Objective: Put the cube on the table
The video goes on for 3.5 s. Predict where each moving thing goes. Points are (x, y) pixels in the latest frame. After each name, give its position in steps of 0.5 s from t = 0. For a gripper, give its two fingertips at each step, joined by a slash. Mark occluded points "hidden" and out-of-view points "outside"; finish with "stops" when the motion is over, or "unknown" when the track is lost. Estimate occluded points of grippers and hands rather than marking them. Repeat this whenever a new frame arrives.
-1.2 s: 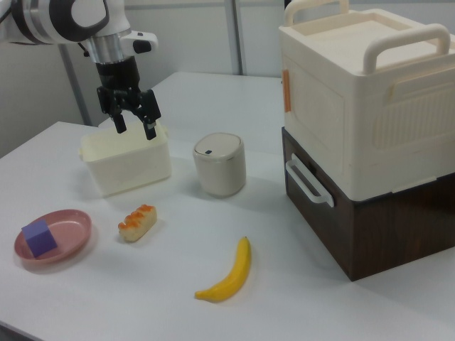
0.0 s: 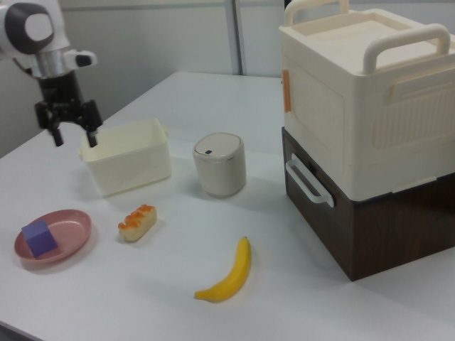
purple cube: (40, 238) (40, 238) (40, 238) (41, 234) (66, 224) (137, 205) (171, 219) (181, 224)
gripper: (94, 146)/(63, 145) (49, 183)/(13, 189) (50, 222)/(14, 232) (47, 235)/(25, 241) (65, 212)/(45, 217) (148, 202)/(128, 205) (183, 212)/(151, 214) (184, 177)/(153, 177)

